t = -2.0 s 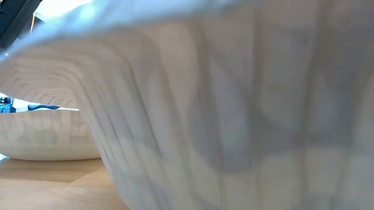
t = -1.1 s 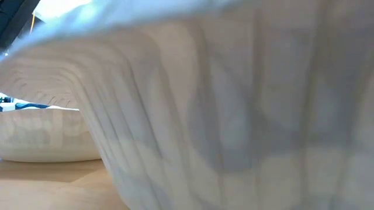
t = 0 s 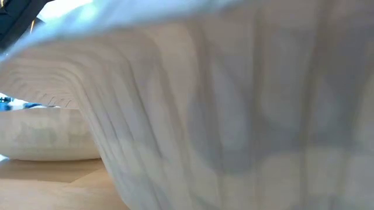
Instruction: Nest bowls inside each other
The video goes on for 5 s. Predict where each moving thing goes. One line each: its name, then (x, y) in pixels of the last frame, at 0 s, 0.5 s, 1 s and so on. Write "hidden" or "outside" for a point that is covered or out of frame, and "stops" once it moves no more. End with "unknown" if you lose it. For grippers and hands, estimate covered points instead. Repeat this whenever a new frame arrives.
light wooden bowl: (52, 134) (65, 117) hidden hidden hidden hidden hidden hidden hidden hidden hidden

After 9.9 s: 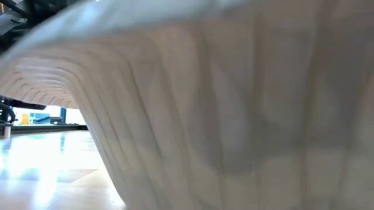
pale beige bowl: hidden hidden hidden hidden hidden (58, 19) (102, 12) hidden hidden hidden hidden

